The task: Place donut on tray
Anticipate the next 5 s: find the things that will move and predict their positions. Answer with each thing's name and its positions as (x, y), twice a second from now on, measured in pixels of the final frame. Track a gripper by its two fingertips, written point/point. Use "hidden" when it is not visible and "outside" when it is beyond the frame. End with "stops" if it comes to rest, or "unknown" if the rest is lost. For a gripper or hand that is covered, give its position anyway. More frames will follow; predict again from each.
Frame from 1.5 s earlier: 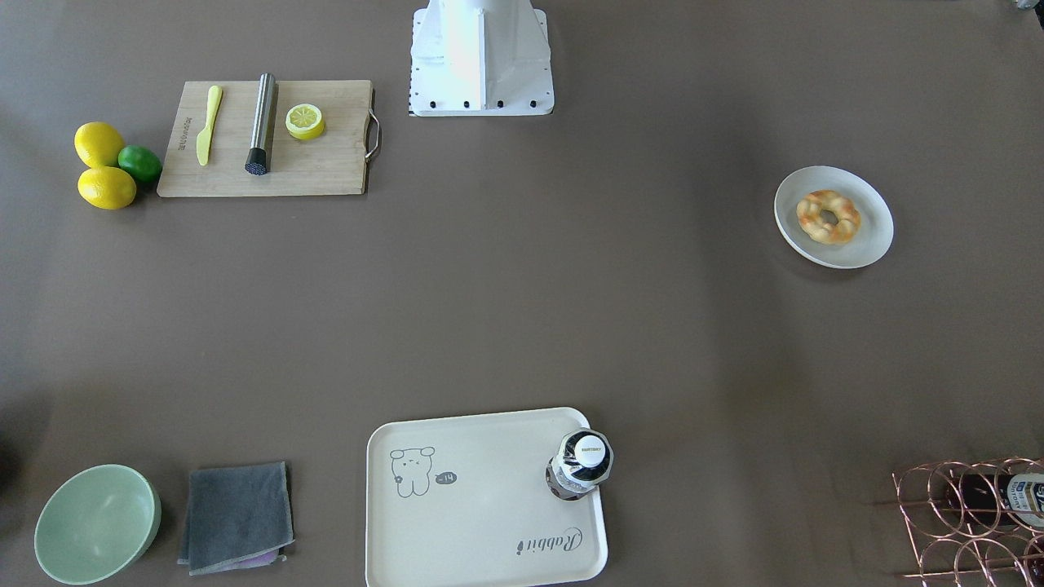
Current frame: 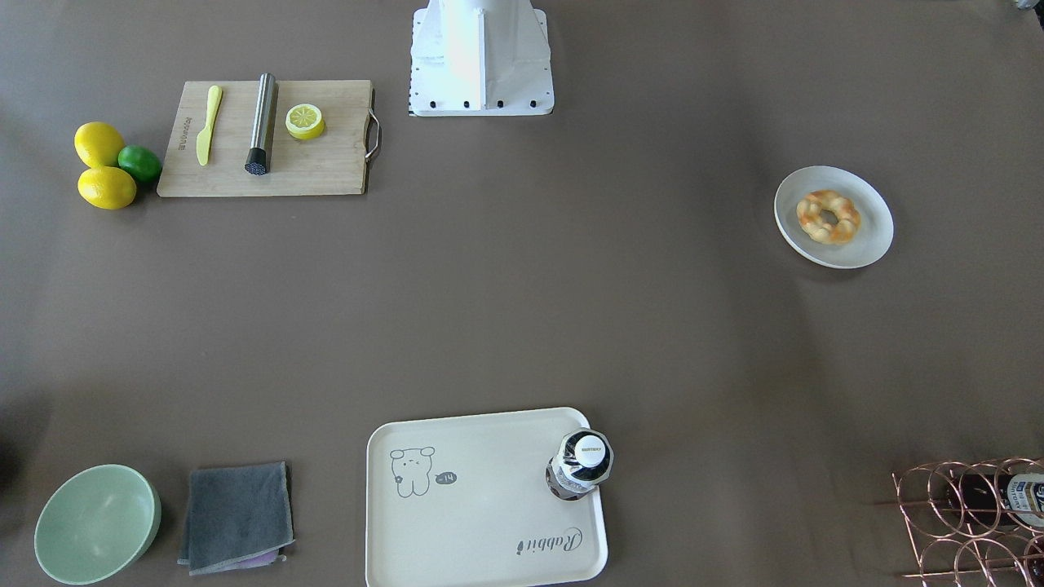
robot's left gripper: outside outside outside outside outside/(992, 211) (967, 220)/(920, 216) (938, 225)/(895, 221) (921, 229)/(882, 224) (901, 231)/(876, 227) (886, 231)/(881, 230) (874, 220)/(873, 220)

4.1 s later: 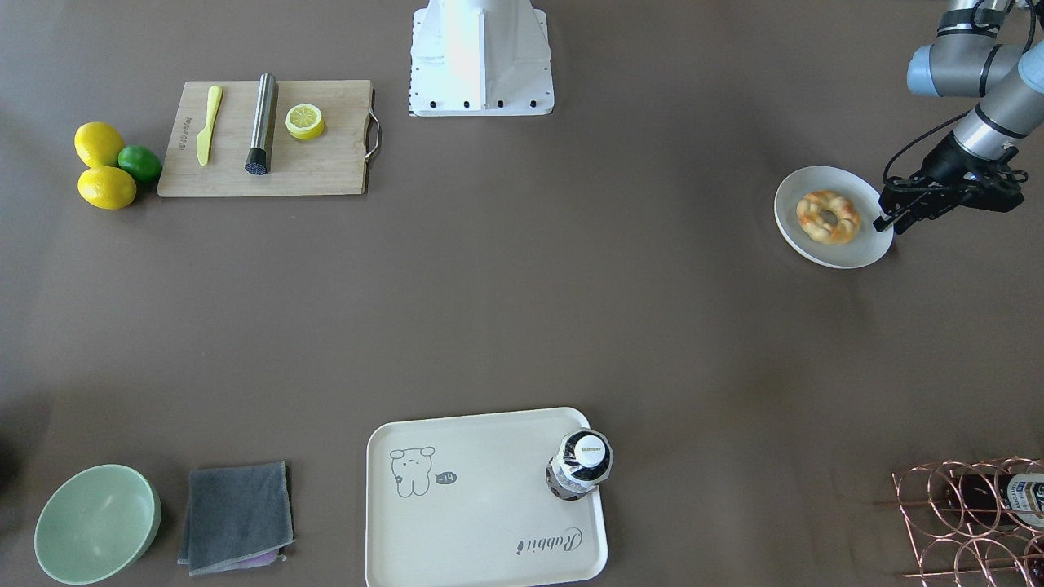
white plate: (834, 217) (834, 223) (829, 205) (809, 197) (786, 191) (725, 185) (622, 180) (520, 175) (473, 181) (463, 183) (460, 184)
golden braided donut: (829, 217) (827, 221) (823, 203) (802, 196) (779, 190) (721, 186) (623, 183) (525, 180) (480, 187) (470, 190) (467, 191)
robot's left gripper: (899, 231)/(875, 228) (883, 230)/(882, 230) (879, 213)/(878, 213) (886, 192)/(885, 191) (865, 187)/(864, 186) (803, 191)/(802, 191) (710, 180)/(709, 179) (591, 165)/(589, 165) (546, 169)/(544, 169) stops
robot's right gripper: outside outside outside outside outside (63, 250)/outside (229, 247)/(171, 261) (294, 225)/(231, 247) (347, 198)/(285, 223) (403, 182)/(341, 207) (413, 186)/(370, 202)

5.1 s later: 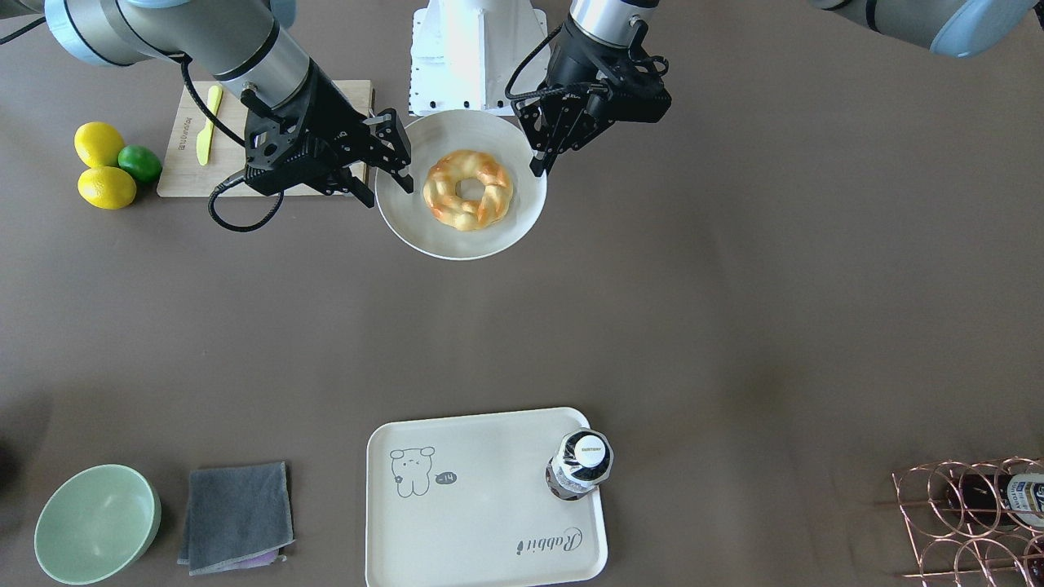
white plate: (460, 184) (460, 188) (460, 192) (459, 192) (458, 192) (455, 198) (447, 225) (436, 256) (395, 349) (412, 408) (429, 468)
golden braided donut: (467, 191) (467, 194) (467, 197) (466, 197) (465, 197) (463, 203) (455, 229) (444, 261) (401, 354) (418, 413) (436, 472)
robot's left gripper: (539, 172)/(537, 172) (541, 175)/(539, 175) (538, 178)/(536, 178) (537, 181)/(535, 181) (536, 182)/(532, 182) (561, 183)/(513, 183) (568, 178)/(507, 177) (579, 183)/(517, 182) (630, 190)/(567, 188) (732, 200)/(667, 200) (838, 220)/(768, 221)
robot's right gripper: (411, 188)/(373, 202) (402, 192)/(365, 205) (395, 197)/(373, 206) (384, 202)/(379, 204) (381, 204)/(379, 204) (377, 210)/(375, 210) (375, 228)/(372, 229) (362, 259)/(359, 260) (321, 337)/(319, 337) (315, 403)/(313, 403) (350, 459)/(348, 458)

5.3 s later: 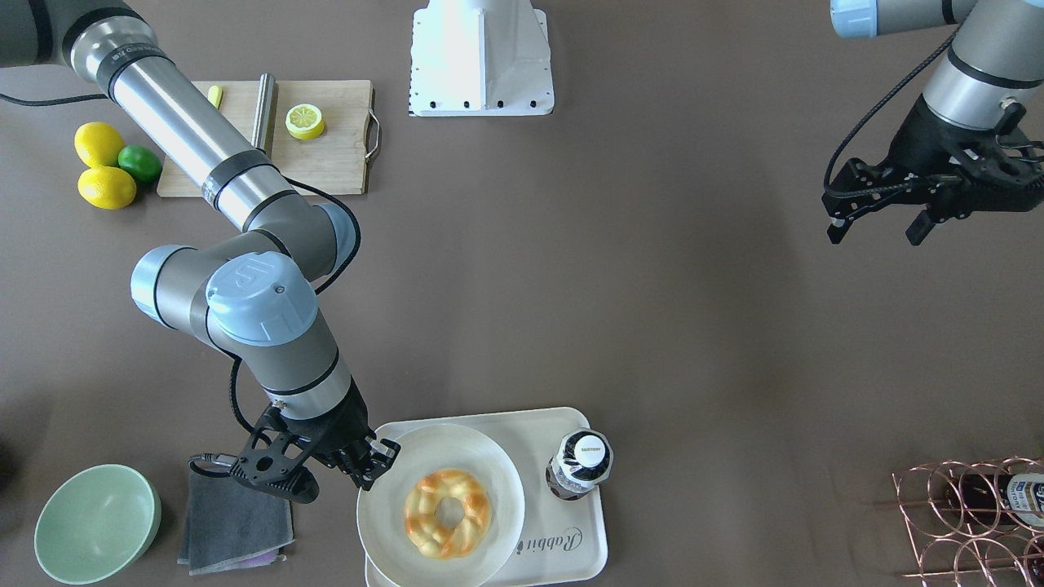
white plate: (440, 507) (465, 495) (457, 504) (448, 508) (440, 512) stops
golden braided donut: (447, 512) (471, 500) (463, 509) (455, 511) stops
robot's left gripper: (906, 239)/(833, 238) (949, 263)/(875, 259) (973, 262)/(900, 257) (995, 253)/(924, 248) (1042, 243)/(971, 238) outside/(1027, 223) outside outside outside outside outside
robot's right gripper: (367, 481)/(365, 480) (393, 473)/(390, 472) (387, 477)/(385, 476) (380, 492)/(352, 485) (326, 436)/(257, 423) (135, 331)/(45, 327) outside outside outside outside outside

